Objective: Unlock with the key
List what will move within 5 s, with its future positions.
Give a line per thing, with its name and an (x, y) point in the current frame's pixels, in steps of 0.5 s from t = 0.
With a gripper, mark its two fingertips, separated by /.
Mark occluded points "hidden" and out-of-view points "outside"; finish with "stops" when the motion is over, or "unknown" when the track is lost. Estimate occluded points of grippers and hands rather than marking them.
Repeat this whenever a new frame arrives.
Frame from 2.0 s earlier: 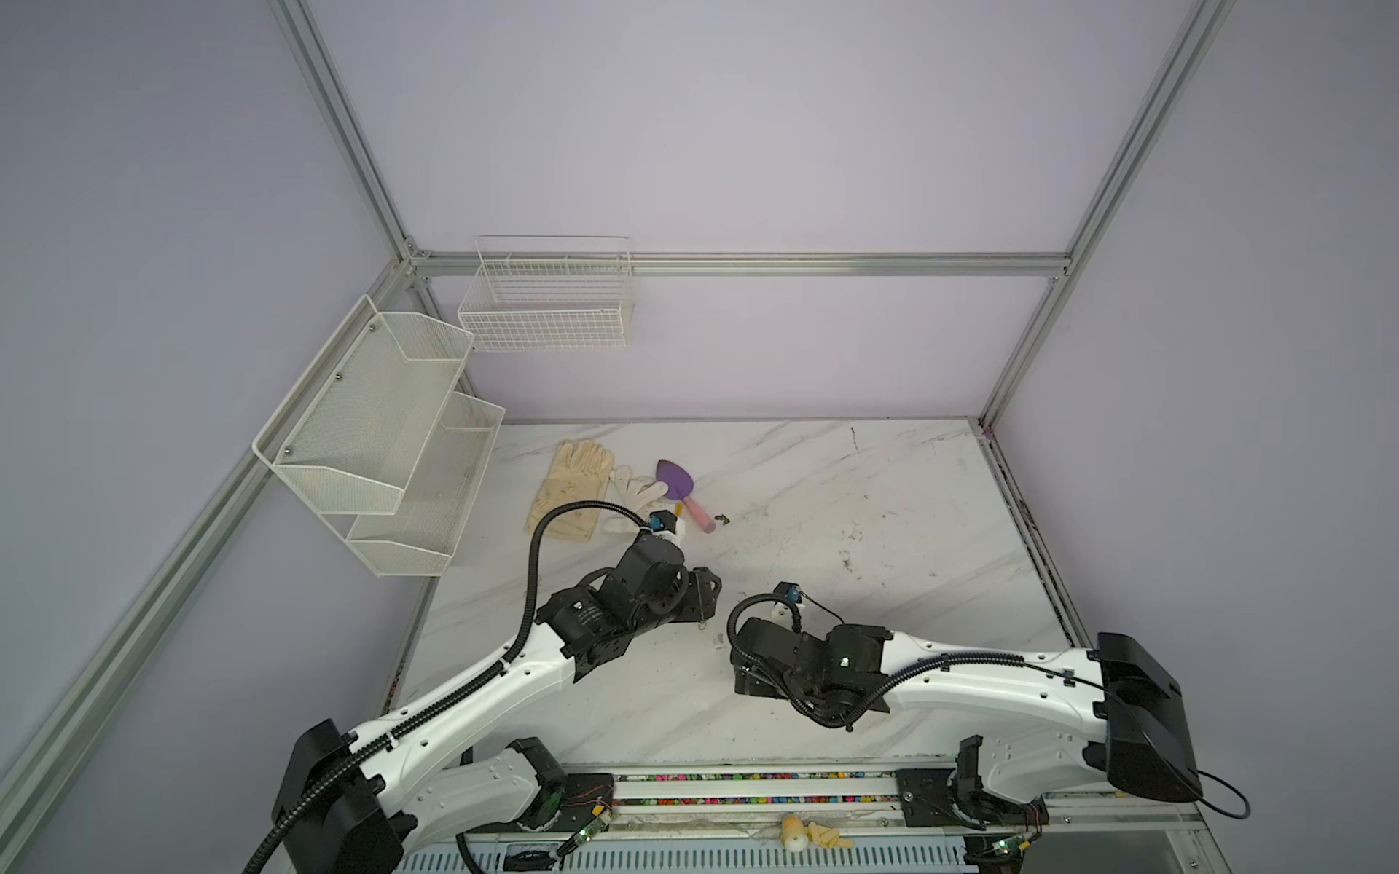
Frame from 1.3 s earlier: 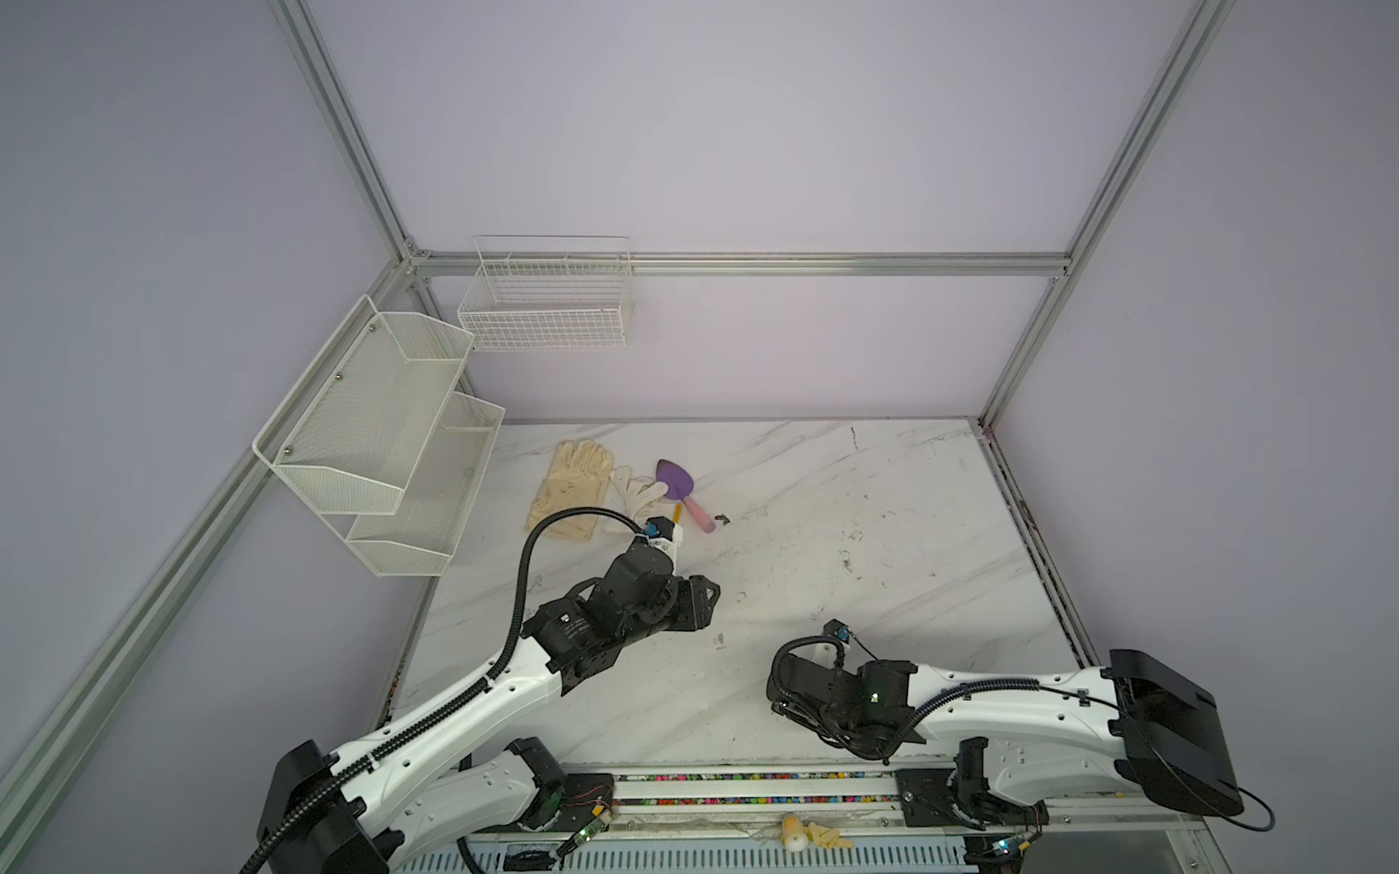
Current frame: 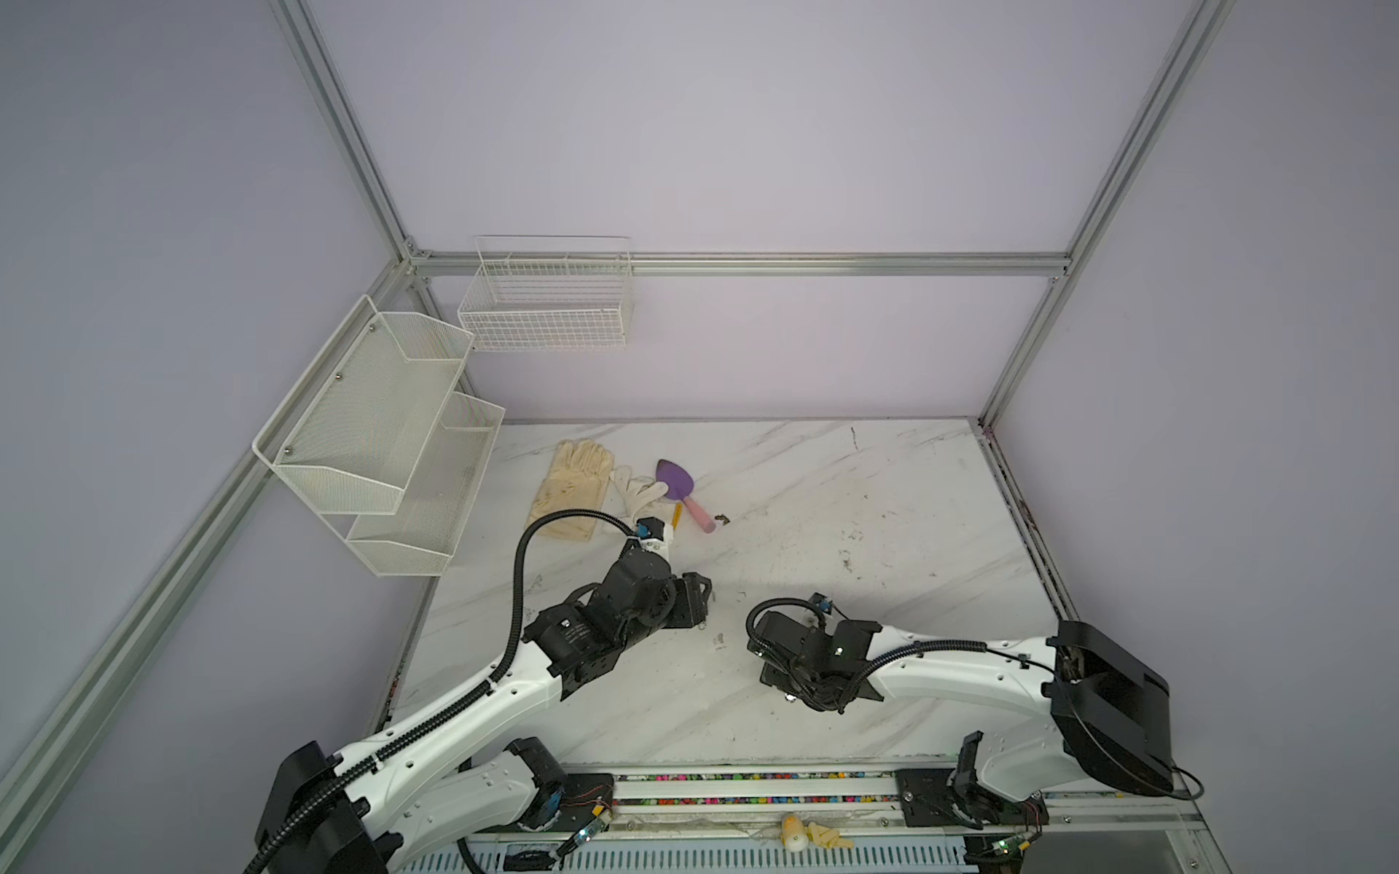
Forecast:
small key with ring: (789, 697) hidden hidden (778, 680) (778, 680) hidden hidden hidden hidden (759, 627) (757, 624)
robot's left gripper: (680, 586)/(710, 584) (680, 586)/(711, 585) (678, 585)/(709, 584) (659, 583)/(690, 578) (673, 589)/(703, 584) (679, 589)/(709, 584) (680, 589)/(710, 584) (682, 587)/(711, 582) (689, 592)/(717, 585) (715, 599)/(735, 593) (740, 617)/(754, 614)
robot's right gripper: (768, 666)/(797, 679) (767, 690)/(799, 704) (752, 658)/(784, 669) (745, 650)/(777, 655) (779, 672)/(798, 675) (780, 676)/(791, 678) (778, 676)/(783, 677) (775, 672)/(777, 672) (769, 664)/(772, 664) (767, 636)/(769, 636) (762, 618)/(764, 618)

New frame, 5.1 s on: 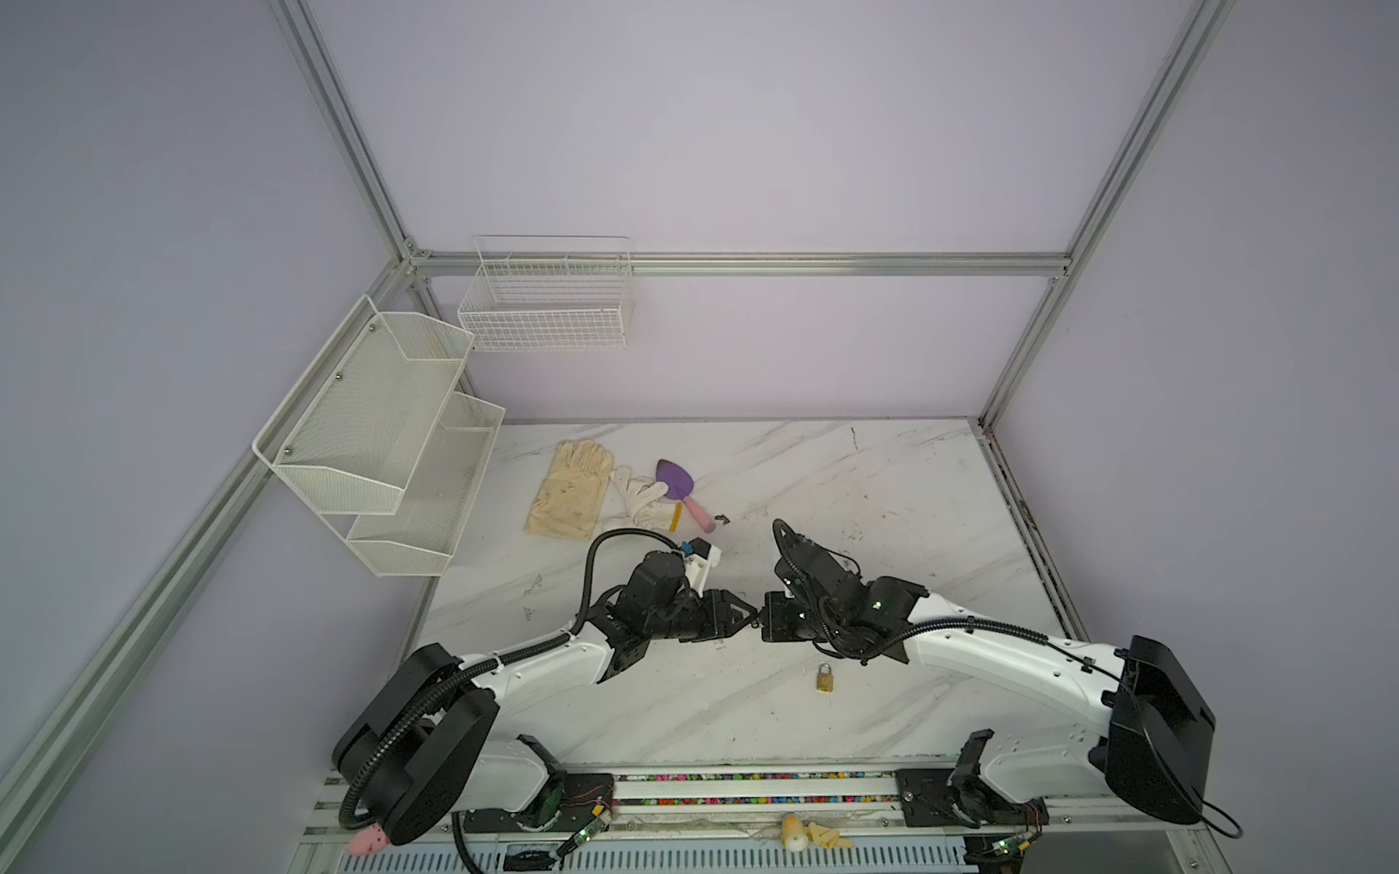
small key with ring: (756, 623) (756, 621) (756, 621) (759, 618) (759, 617) (759, 611) (761, 583) (764, 551) (769, 527) stops
robot's left gripper: (743, 617)/(756, 614) (753, 600)/(761, 598) (756, 605)/(763, 603) (754, 610)/(759, 608) (757, 609)/(759, 608) (754, 601)/(755, 600) (755, 573)/(757, 573) (760, 536)/(761, 536) (763, 515)/(764, 515) stops
robot's right gripper: (761, 616)/(763, 616) (761, 616)/(764, 616) (762, 615)/(765, 615) (764, 614)/(766, 614) (765, 612)/(767, 612) (766, 607)/(768, 607) (768, 600)/(773, 600) (784, 545)/(796, 546) (775, 523)/(783, 520) (773, 526)/(777, 523) (768, 525)/(770, 524)

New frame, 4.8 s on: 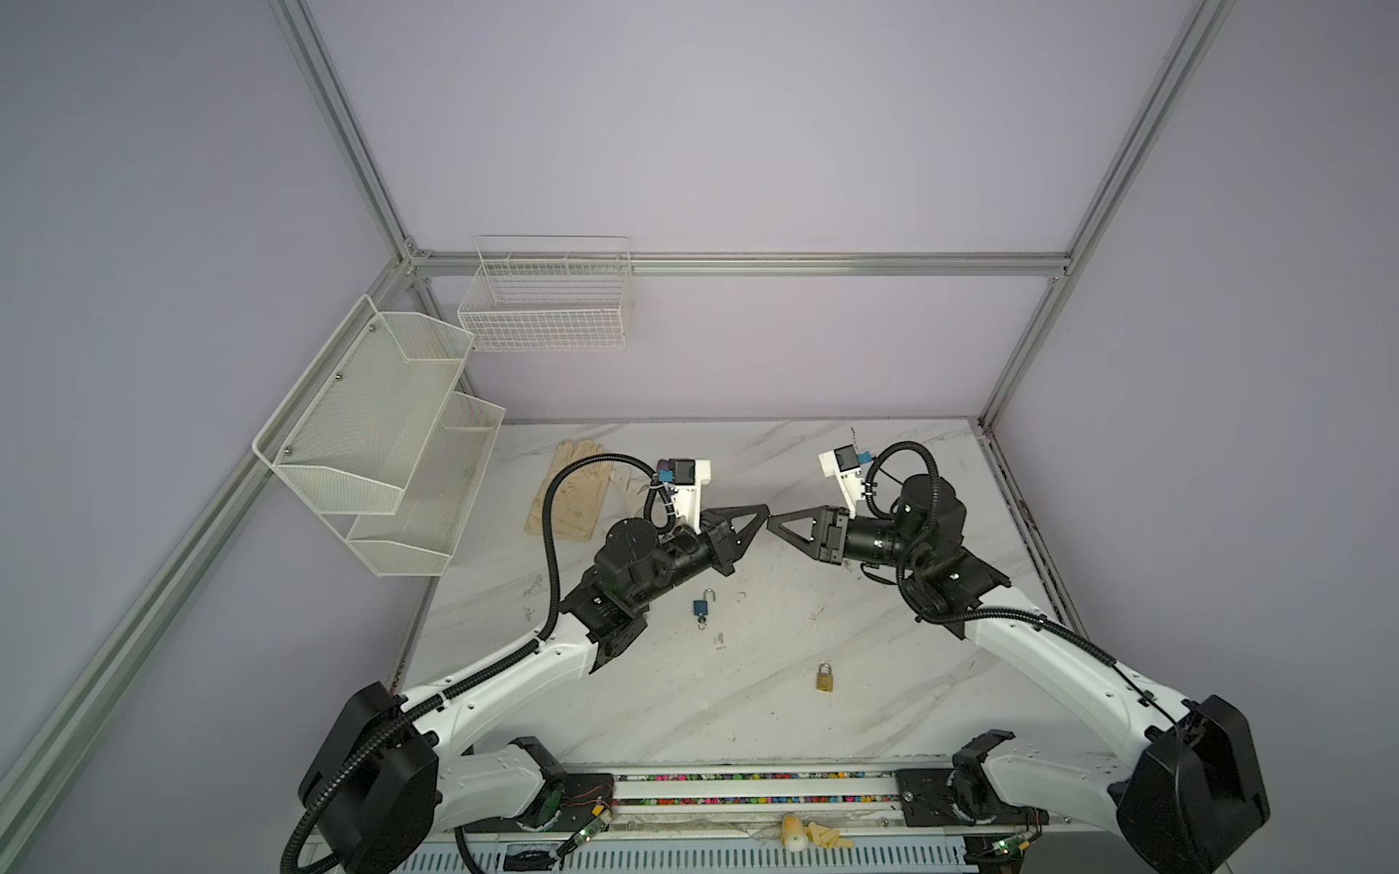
small key with ring: (769, 520) (772, 520) (773, 520) (798, 516) (831, 525) (850, 524) stops
robot's left gripper: (767, 510)/(768, 510) (768, 509)/(769, 510) (761, 506)/(769, 509) (748, 539)/(768, 539) (784, 630)/(814, 637) (817, 657)/(848, 672) (810, 667)/(837, 683) (809, 670)/(830, 683) (808, 672)/(826, 683) (802, 670)/(818, 681) (800, 668)/(812, 676)
robot's right gripper: (768, 525)/(771, 524) (769, 524)/(770, 524) (771, 523)/(772, 523) (800, 522)/(802, 523) (834, 533)/(836, 533) (851, 533)/(853, 534) stops

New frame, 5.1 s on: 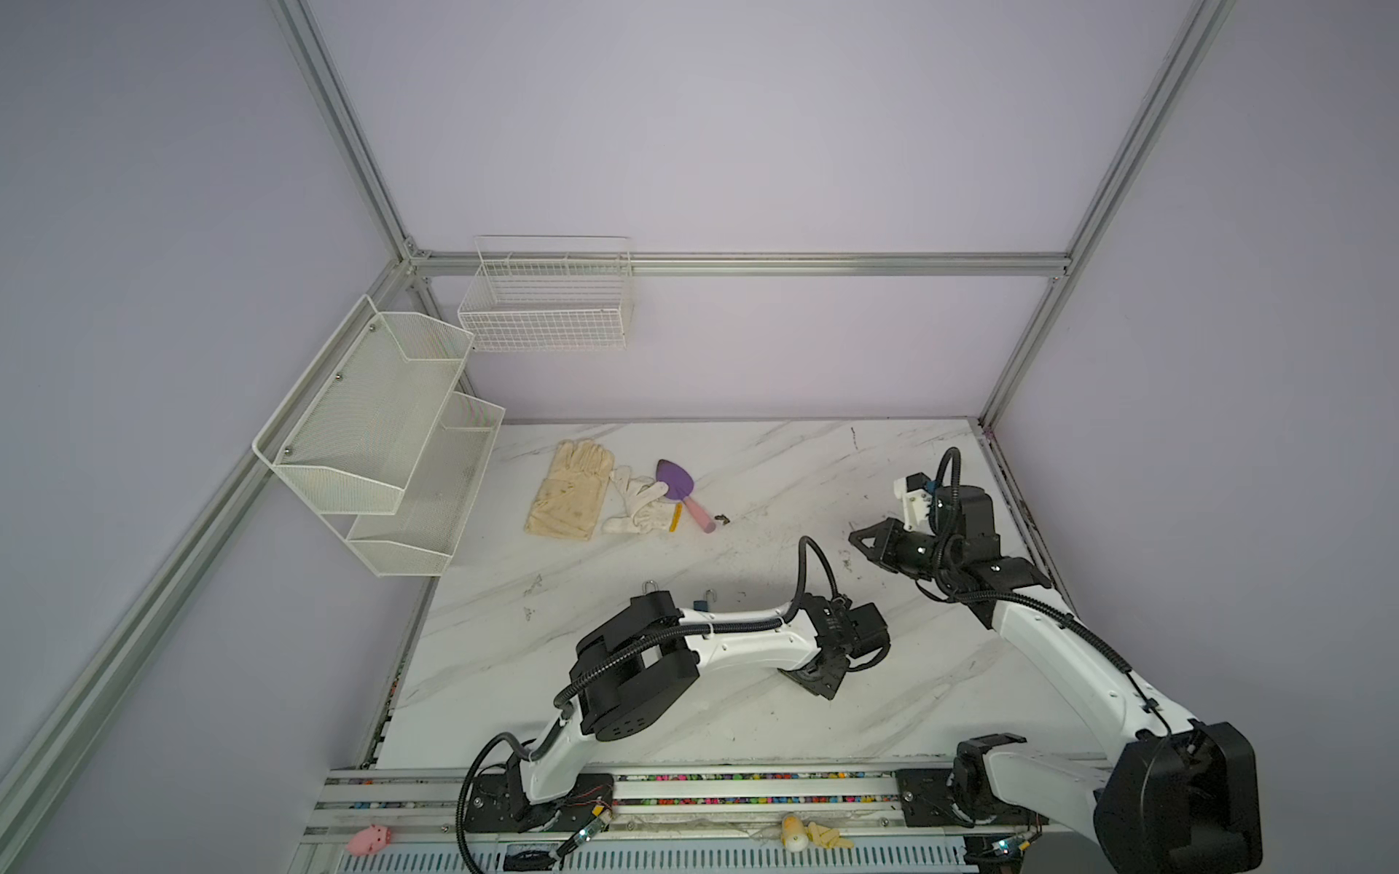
small key with ring: (848, 529) (855, 535) (820, 548) (772, 572) (750, 567) (745, 561) (743, 559) stops
robot's left gripper: (800, 667)/(811, 675) (781, 618)/(793, 620) (753, 564)/(763, 559) (739, 553)/(746, 545) stops
robot's right gripper: (851, 537)/(853, 538) (856, 543)/(858, 544) (820, 559)/(823, 559) (768, 588)/(770, 588) (751, 576)/(753, 576) (747, 571)/(750, 571) (745, 568)/(747, 568) (748, 561)/(750, 561) (749, 559)/(752, 559) (744, 557)/(746, 556) (737, 556)/(738, 557)

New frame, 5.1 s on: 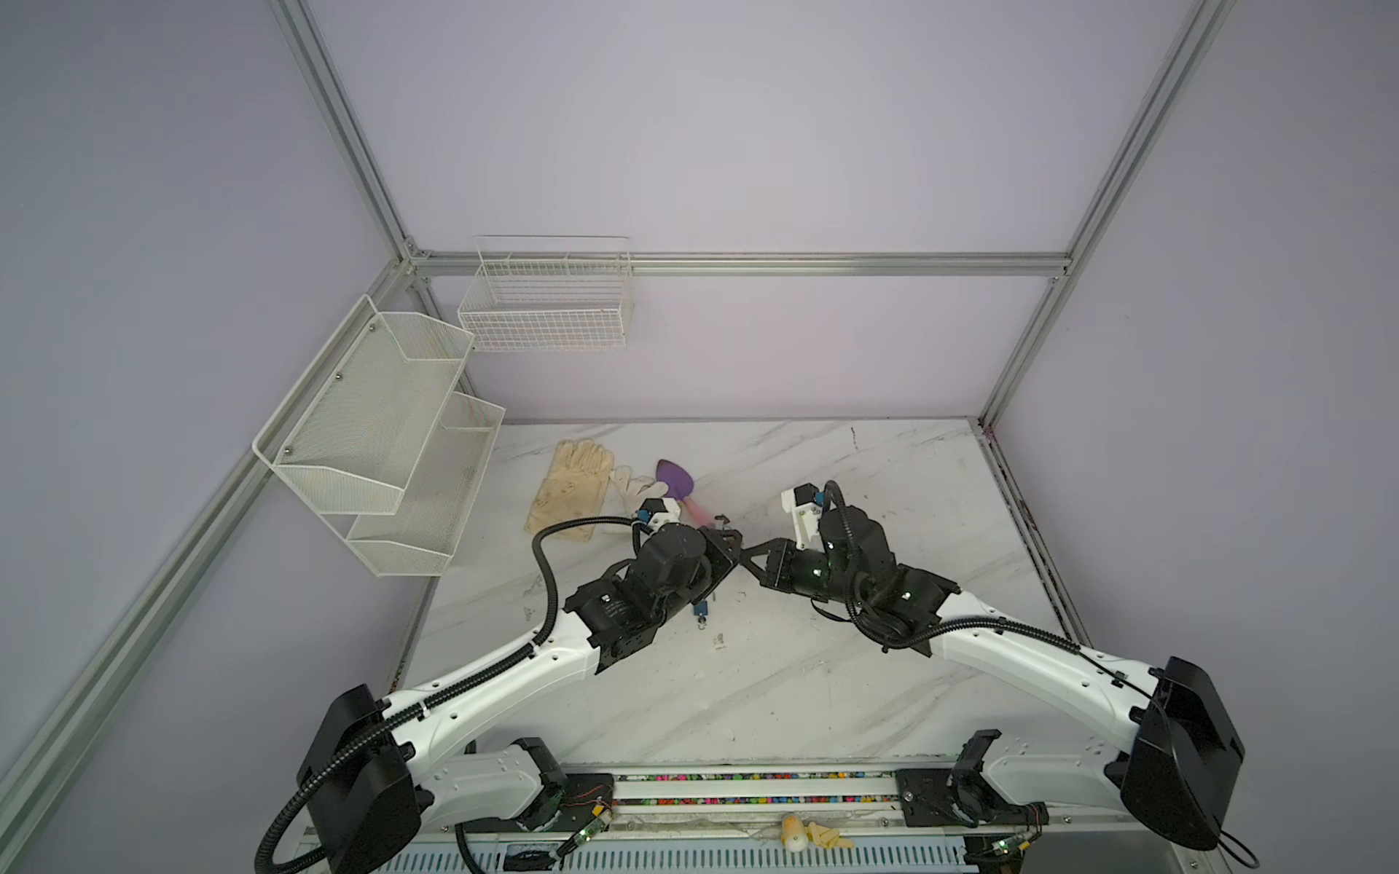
robot's right gripper: (736, 557)/(738, 557) (733, 554)/(734, 555) (741, 551)/(746, 552) (769, 529)/(798, 526) (761, 528)/(798, 515) (745, 523)/(784, 507) (731, 525)/(772, 508) (729, 519)/(772, 502) (731, 523)/(778, 505) (739, 520)/(788, 501) (746, 527)/(795, 509)

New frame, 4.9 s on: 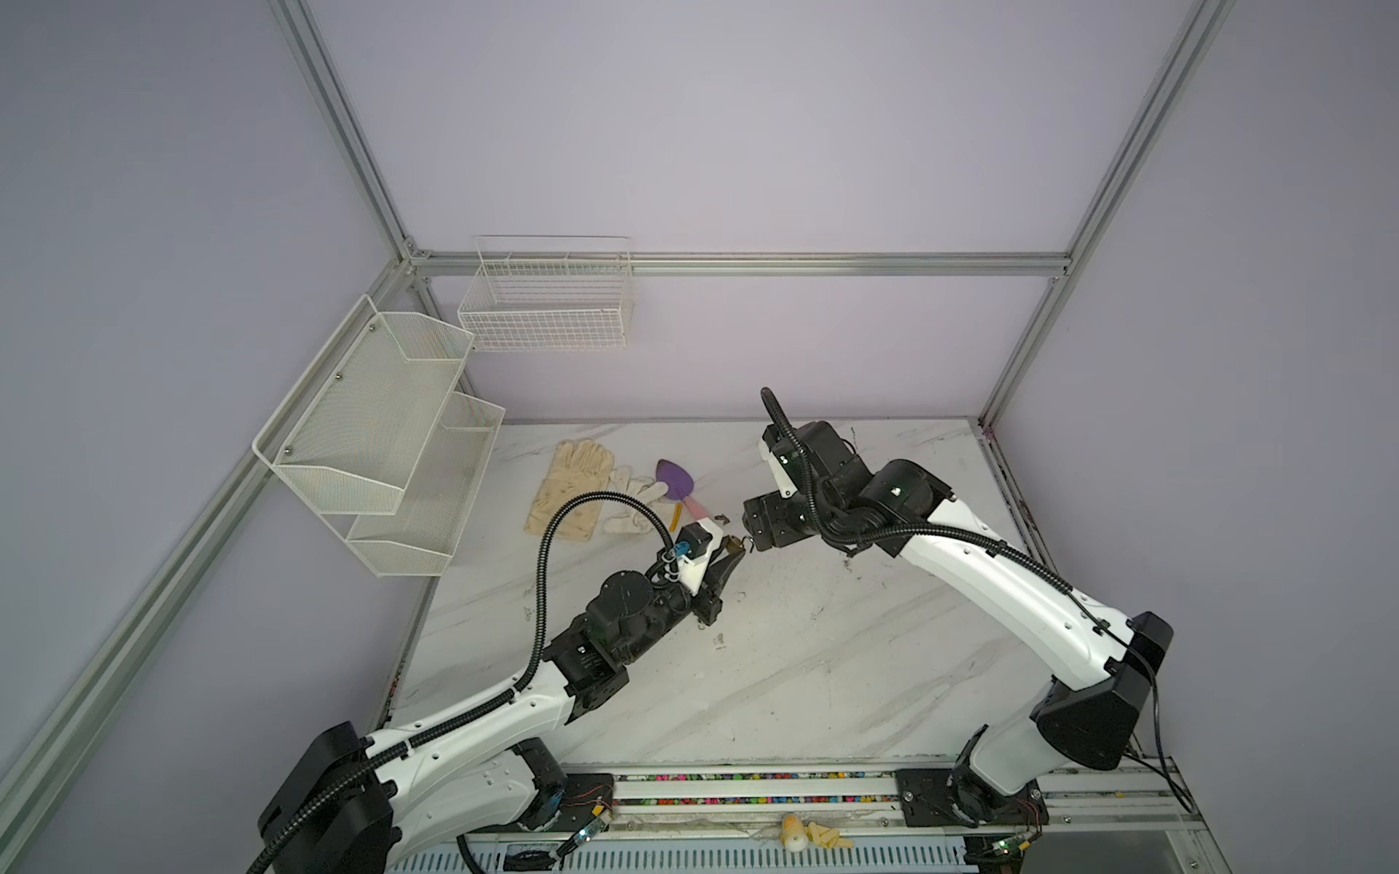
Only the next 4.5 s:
brass padlock: (734, 544) (734, 546) (734, 548) hidden hidden hidden hidden (763, 599) stops
robot's left gripper: (732, 540)/(741, 549) (731, 538)/(740, 546) (745, 566)/(756, 569) (755, 597)/(766, 597) (760, 599)/(771, 600) (761, 598)/(772, 598) (754, 599)/(774, 600) (688, 515)/(745, 506) (499, 557)/(555, 541) (530, 543)/(584, 537)
robot's right gripper: (745, 522)/(794, 505) (760, 521)/(813, 503) (820, 507)/(879, 507) (835, 529)/(887, 543) (836, 529)/(884, 547) (839, 526)/(887, 544) (843, 523)/(890, 542) (888, 483)/(939, 508) (921, 503)/(971, 525) (891, 504)/(942, 509)

